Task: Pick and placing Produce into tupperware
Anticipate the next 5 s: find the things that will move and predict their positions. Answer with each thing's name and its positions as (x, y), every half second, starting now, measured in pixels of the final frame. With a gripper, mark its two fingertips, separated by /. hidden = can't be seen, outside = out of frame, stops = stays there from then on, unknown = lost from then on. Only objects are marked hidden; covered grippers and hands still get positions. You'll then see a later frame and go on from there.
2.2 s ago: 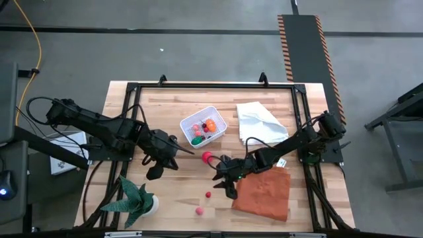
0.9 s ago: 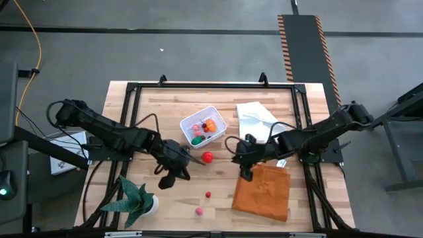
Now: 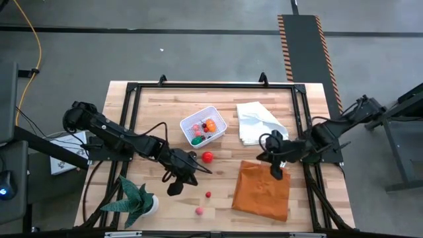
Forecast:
robot's left gripper: (197, 185)/(197, 185) (203, 184)/(202, 186) (205, 186)/(204, 191) (211, 189)/(210, 194) (208, 188)/(208, 194) (207, 184)/(209, 194) (205, 188)/(207, 198) (205, 187)/(209, 196) (202, 185)/(207, 193) (204, 189)/(209, 197) (205, 192)/(207, 202)
robot's right gripper: (256, 158)/(256, 158) (267, 171)/(267, 171) (268, 171)/(268, 171) (268, 169)/(268, 169) (269, 168)/(269, 168) (268, 167)/(268, 167) (268, 166)/(268, 166) stops

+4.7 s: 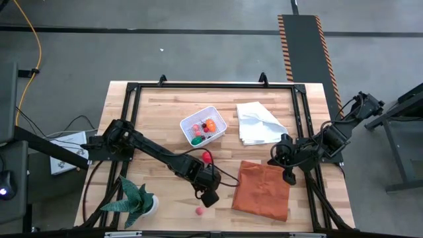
robot's left gripper: (206, 189)/(211, 197) (202, 196)/(201, 206) (202, 203)/(195, 212) (205, 202)/(197, 210) (204, 206)/(196, 213) (203, 209)/(194, 216) stops

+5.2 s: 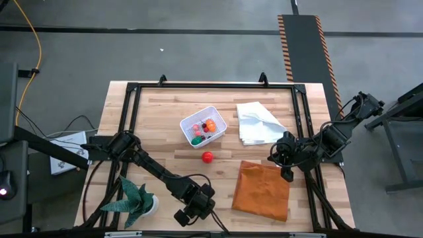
robot's left gripper: (202, 209)/(197, 214) (211, 201)/(207, 207) (218, 190)/(215, 196) (219, 173)/(217, 180) (214, 153)/(213, 158) (208, 131)/(208, 136) (201, 118)/(202, 122) (201, 118)/(202, 123) (200, 117)/(200, 122) stops
robot's right gripper: (268, 159)/(268, 159) (268, 159)/(268, 159) (268, 160)/(268, 160) (271, 158)/(271, 158) (273, 156)/(273, 156) (273, 155)/(273, 155) (273, 153)/(273, 153) stops

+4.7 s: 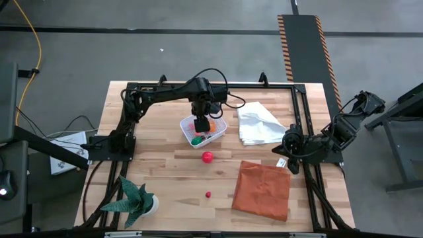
robot's left gripper: (198, 116)/(199, 124) (196, 119)/(197, 126) (194, 116)/(195, 122) (185, 132)/(187, 138) (194, 163)/(195, 168) (196, 168)/(197, 174) (203, 169)/(203, 175) (206, 178)/(205, 184) (203, 186)/(201, 192) (207, 188)/(206, 194) (208, 191)/(207, 196)

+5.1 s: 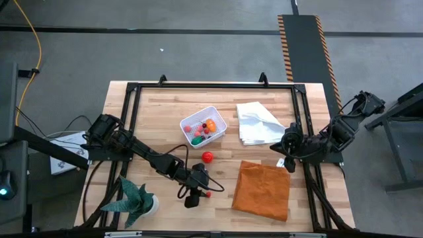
robot's left gripper: (208, 191)/(207, 197) (208, 191)/(208, 196) (208, 190)/(208, 196) (207, 190)/(207, 196) (205, 186)/(206, 192) (207, 189)/(207, 195) (209, 188)/(209, 194) (210, 187)/(209, 193) (212, 183)/(210, 193) stops

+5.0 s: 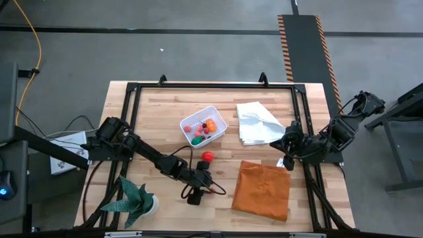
small red toy berry: (212, 191) (212, 191) (213, 189) hidden hidden (213, 192) (211, 190) (209, 188) (212, 178) (206, 161) (202, 137)
robot's left gripper: (213, 185)/(211, 193) (213, 186)/(210, 194) (213, 187)/(210, 195) (215, 188)/(213, 197) (215, 188)/(213, 197) (215, 189)/(213, 196) (214, 189)/(213, 194) (213, 185)/(211, 190) (215, 175)/(214, 181) (210, 152)/(210, 158) (201, 131)/(202, 136)

